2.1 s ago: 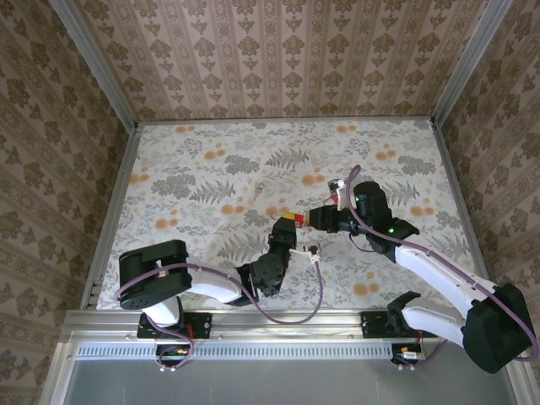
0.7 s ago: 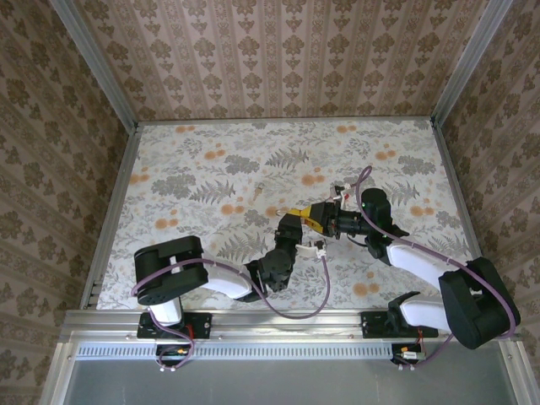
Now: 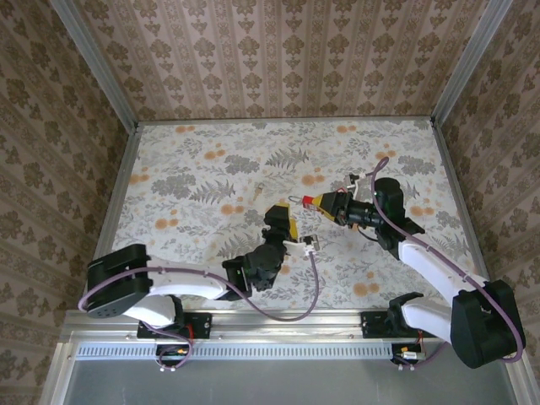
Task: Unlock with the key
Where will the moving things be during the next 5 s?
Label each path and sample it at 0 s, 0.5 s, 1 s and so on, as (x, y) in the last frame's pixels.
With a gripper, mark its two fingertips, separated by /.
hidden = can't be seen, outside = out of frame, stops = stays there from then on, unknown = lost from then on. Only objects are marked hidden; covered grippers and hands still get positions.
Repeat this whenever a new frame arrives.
red padlock: (305, 201) (310, 206) (305, 217) (304, 220) (304, 220) (304, 218) stops
robot's left gripper: (287, 205)/(292, 220) (269, 176)/(275, 187) (288, 212)/(291, 224) (289, 220)/(290, 221) (287, 220)/(287, 221) (283, 216)/(283, 217) (272, 200)/(278, 219) (304, 199)/(309, 222) (307, 200)/(310, 221) (305, 201)/(307, 219) (305, 204)/(306, 215)
robot's right gripper: (315, 201)/(317, 206) (318, 206)/(321, 210) (311, 214)/(314, 218) (309, 217)/(312, 220) (309, 217)/(313, 220) (312, 214)/(315, 217) (315, 211)/(317, 214) (311, 212)/(314, 217) stops

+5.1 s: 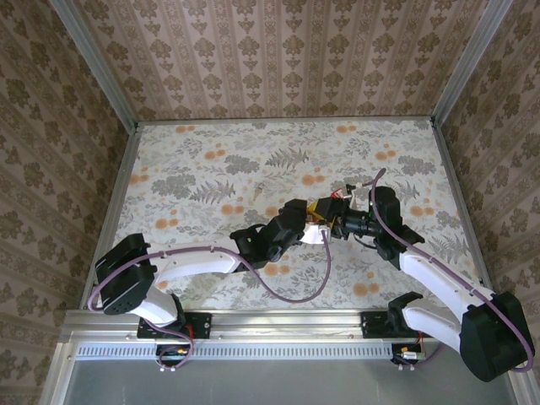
red padlock: (306, 214) (294, 210) hidden hidden hidden (282, 235) stops
red padlock: (337, 197) (337, 197) (337, 197) (337, 197) (337, 197) (337, 197) (337, 197) (335, 198) (324, 198) (307, 201) (272, 215)
robot's left gripper: (305, 204)/(306, 215) (290, 203)/(292, 215) (276, 226)/(278, 237) (281, 231)/(282, 242) (282, 231)/(283, 243) (282, 227)/(284, 244) (283, 195)/(293, 218) (249, 197)/(268, 218) (246, 197)/(266, 218) (243, 197)/(263, 218) (227, 200)/(251, 215)
robot's right gripper: (309, 208)/(314, 219) (350, 176)/(354, 192) (349, 187)/(355, 201) (350, 189)/(358, 202) (349, 193)/(358, 207) (349, 192)/(359, 206) (341, 173)/(354, 184) (331, 188)/(349, 196) (317, 191)/(333, 196) (307, 197)/(316, 199) (263, 212)/(276, 214)

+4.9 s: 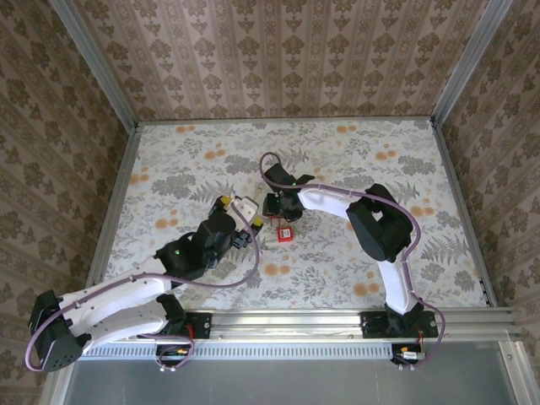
red padlock: (275, 214) (261, 217) stops
small metal key: (258, 191) (258, 191) (258, 191) (258, 191) hidden hidden hidden (270, 191) (270, 191) hidden hidden
robot's left gripper: (232, 201)/(255, 217) (207, 196)/(235, 204) (220, 184)/(236, 184) (245, 182)/(259, 180) (255, 191)/(268, 189) (262, 195)/(275, 193) (281, 196)/(292, 195) (261, 179)/(268, 179) (264, 187)/(268, 187) (265, 190)/(269, 190) (262, 184)/(268, 184)
robot's right gripper: (270, 211)/(282, 213) (257, 206)/(271, 207) (300, 194)/(312, 196) (319, 198)/(333, 201) (325, 201)/(338, 205) (328, 201)/(340, 204) (336, 199)/(348, 203) stops

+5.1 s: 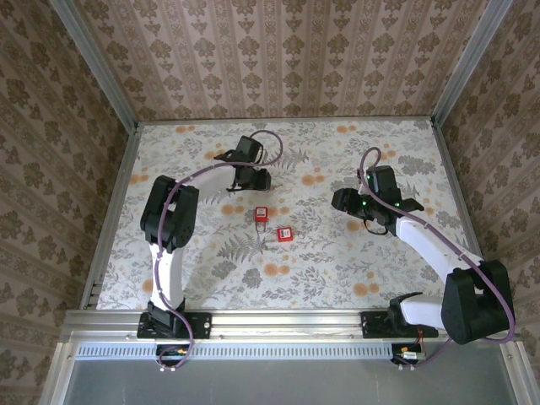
small metal key: hidden hidden hidden hidden hidden hidden (332, 237) (332, 237) hidden hidden (291, 222)
robot's left gripper: (261, 184)/(267, 184) (264, 188)/(267, 188) (281, 193)/(281, 193) (327, 217)/(328, 217) (337, 236)/(338, 236) (329, 233)/(340, 235) (300, 218)/(311, 219) (287, 230)/(297, 232) (274, 222)/(285, 225) (267, 238)/(278, 251) (281, 223)/(294, 237)
robot's right gripper: (335, 200)/(347, 204) (335, 200)/(347, 204) (335, 199)/(347, 203) (343, 205)/(355, 210) (353, 220)/(366, 226) (351, 229)/(362, 234) (337, 240)/(347, 243) (336, 237)/(341, 238) (334, 226)/(335, 226) (317, 212)/(317, 212) (294, 219)/(295, 219)

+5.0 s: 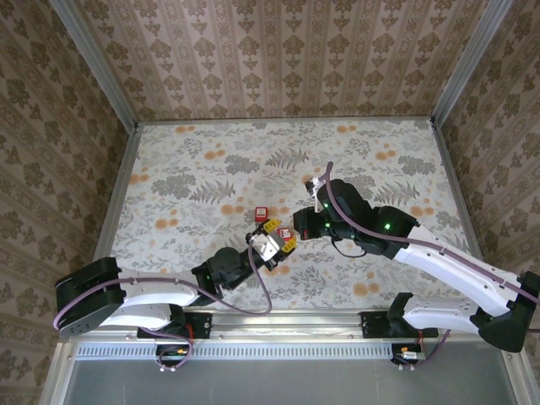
small metal key: (291, 222) (286, 220) (282, 218) (282, 219) (286, 226) (285, 227) (286, 225) (290, 224) (293, 224) (299, 226) (307, 230)
robot's left gripper: (281, 223)/(294, 237) (279, 217)/(286, 224) (281, 221)/(282, 222) (279, 216)/(280, 217) (286, 234)/(286, 234) (289, 231)/(289, 232) (291, 229)/(291, 230) (289, 225)/(292, 234) (236, 196)/(256, 209) (231, 198)/(247, 199) (245, 209)/(266, 213)
robot's right gripper: (294, 219)/(295, 219) (289, 217)/(290, 217) (286, 214)/(289, 214) (297, 211)/(311, 204) (283, 218)/(289, 209) (283, 223)/(288, 215) (284, 223)/(286, 218) (285, 220)/(286, 220) (291, 212)/(292, 211) (305, 218)/(305, 217) (310, 221)/(310, 220)

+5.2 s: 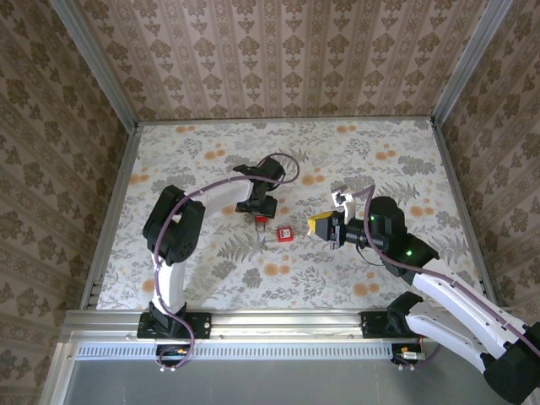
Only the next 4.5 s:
red padlock: (261, 217) (258, 217) (255, 218) hidden hidden (292, 220) (290, 221) stops
small metal key: (310, 231) (310, 231) (311, 231) (311, 225) (311, 217) (311, 208) (310, 208) (309, 208) (301, 214) (296, 215)
robot's left gripper: (247, 209)/(267, 213) (252, 217)/(266, 220) (252, 216)/(262, 219) (254, 203)/(264, 207) (275, 210)/(283, 218) (285, 219)/(293, 228) (283, 218)/(291, 227) stops
robot's right gripper: (310, 220)/(310, 220) (310, 221)/(311, 220) (311, 220)/(312, 220) (316, 212)/(316, 211) (314, 208)/(315, 208) (314, 197)/(315, 197) (319, 199)/(320, 199) (316, 199)/(317, 199) (302, 205)/(303, 205) (298, 208)/(299, 207)

